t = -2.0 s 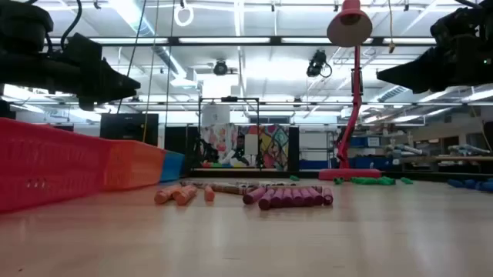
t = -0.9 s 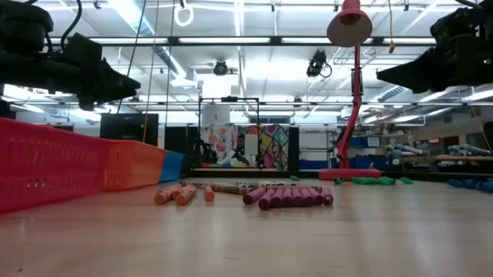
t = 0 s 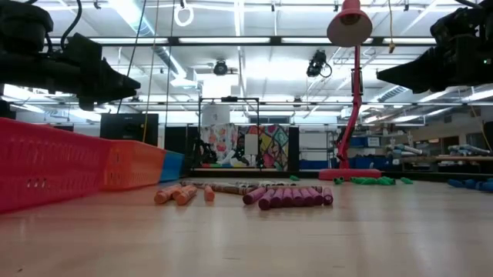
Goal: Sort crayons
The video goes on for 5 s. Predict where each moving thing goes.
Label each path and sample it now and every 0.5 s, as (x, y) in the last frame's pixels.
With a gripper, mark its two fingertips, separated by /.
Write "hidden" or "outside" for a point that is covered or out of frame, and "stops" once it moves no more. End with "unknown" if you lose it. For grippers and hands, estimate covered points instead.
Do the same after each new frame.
robot's left gripper: (136, 93)/(140, 86) (136, 96)/(140, 83) (135, 88)/(139, 75) (135, 86)/(139, 73) (140, 68)/(136, 53) (142, 80)/(139, 67) (141, 80)/(135, 66) (142, 75)/(136, 62) stops
robot's right gripper: (377, 76)/(376, 77) (377, 76)/(376, 77) (378, 50)/(377, 51) (373, 52)/(373, 54) (341, 84)/(341, 84) (292, 115)/(292, 115) (280, 151)/(282, 151) (283, 178)/(285, 175) (292, 189)/(294, 186) (285, 196)/(287, 194) (285, 197)/(285, 197)

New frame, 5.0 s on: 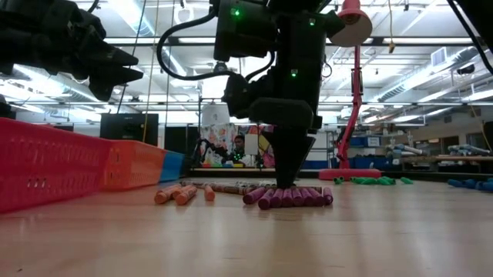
brown crayon: (292, 190) (259, 170) (226, 150) (158, 107) (130, 115) hidden hidden hidden hidden hidden hidden
robot's left gripper: (142, 75)/(136, 62) (142, 75)/(136, 61) (141, 78)/(135, 65) (141, 80)/(135, 66) (138, 75)/(132, 61) (132, 76)/(126, 64) (135, 65)/(129, 55) (154, 86)/(151, 77) (157, 92)/(154, 84) (168, 87)/(168, 80) (169, 78)/(169, 68)
robot's right gripper: (285, 197)/(285, 197) (272, 181)/(273, 180) (228, 149)/(229, 149) (153, 101)/(155, 103) (127, 109)/(130, 111) (136, 126)/(138, 129) (136, 128)/(147, 138) (184, 106)/(195, 114) (233, 136)/(245, 139) (259, 140)/(268, 140) (293, 140)/(298, 136)

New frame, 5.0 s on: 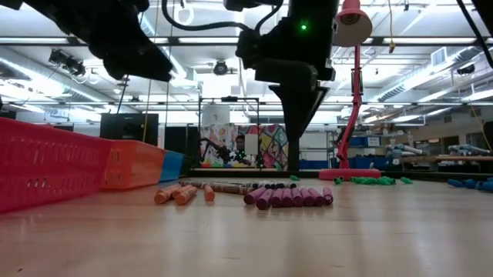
black crayon: (278, 185) (278, 185) (278, 185) (278, 185) (281, 185) (287, 185) (290, 185) (282, 175) (268, 127) (255, 92) (256, 75)
robot's left gripper: (169, 78)/(169, 68) (164, 76)/(163, 62) (153, 74)/(151, 58) (162, 86)/(164, 75) (162, 87)/(163, 76) (162, 87)/(163, 76) (158, 92)/(158, 83) (160, 91)/(159, 84) (185, 92)/(188, 86) (218, 75)/(225, 68) (241, 69)/(247, 58)
robot's right gripper: (293, 140)/(298, 136) (295, 132)/(297, 128) (293, 135)/(297, 134) (288, 173)/(296, 172) (282, 185)/(292, 183) (291, 190)/(297, 189) (293, 188)/(294, 188) (286, 175)/(287, 175) (255, 121)/(256, 121) (261, 102)/(262, 102) (259, 85)/(260, 85)

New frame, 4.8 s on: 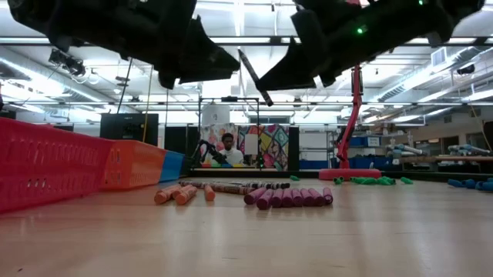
black crayon: (255, 77) (257, 72) (255, 66) (253, 70) (216, 92) (179, 115) (166, 134) hidden hidden hidden hidden
robot's left gripper: (232, 74)/(239, 65) (247, 67)/(254, 56) (251, 57)/(255, 49) (252, 56)/(253, 54) (237, 72)/(238, 70) (182, 112)/(184, 111) (169, 129)/(172, 128) (153, 143)/(156, 142) (144, 163)/(149, 162) (150, 149)/(160, 148) (164, 107)/(172, 107)
robot's right gripper: (257, 87)/(258, 87) (256, 80)/(257, 80) (254, 74)/(255, 74) (252, 74)/(254, 76) (255, 82)/(261, 85) (262, 110)/(268, 111) (264, 113)/(270, 113) (263, 114)/(269, 114) (264, 114)/(269, 114) (267, 127)/(273, 127) (265, 164)/(270, 163)

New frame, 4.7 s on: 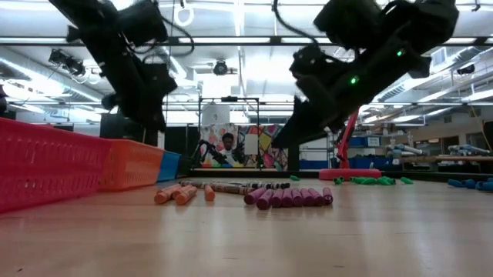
black crayon: (270, 185) (275, 185) (280, 185) (280, 185) (281, 169) (259, 82) (247, 25) (251, 16) (255, 7) (256, 3) (256, 2)
robot's left gripper: (156, 130)/(165, 130) (166, 91)/(172, 92) (164, 86)/(169, 85) (165, 86)/(170, 85) (169, 83)/(174, 80) (193, 85)/(197, 76) (217, 47)/(217, 33) (235, 20)/(235, 6) outside outside outside
robot's right gripper: (273, 146)/(279, 147) (262, 178)/(269, 175) (267, 190)/(273, 187) (273, 194)/(274, 194) (272, 165)/(273, 165) (245, 75)/(246, 76) (240, 19)/(241, 21) (243, 7)/(243, 9) outside/(244, 2) outside outside

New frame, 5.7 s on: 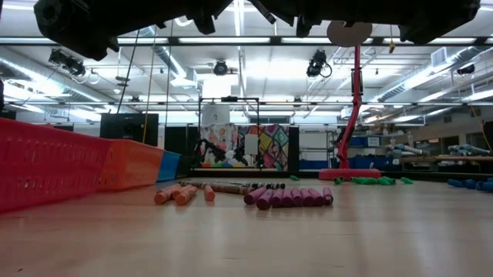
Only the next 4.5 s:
black crayon: (256, 2) (255, 4) (254, 15) (247, 24) (208, 68) (169, 113) hidden hidden hidden hidden
robot's left gripper: outside outside outside outside (218, 52)/(220, 51) (182, 108)/(184, 108) (161, 135)/(163, 135) (149, 157)/(152, 157) (146, 157)/(154, 157) (164, 117)/(174, 117)
robot's right gripper: outside outside (245, 4)/(249, 11) (250, 15)/(256, 21) (265, 20)/(270, 25) (251, 61)/(256, 64) (251, 64)/(256, 67) (251, 61)/(255, 65) (252, 77)/(255, 82) (263, 123)/(267, 125)

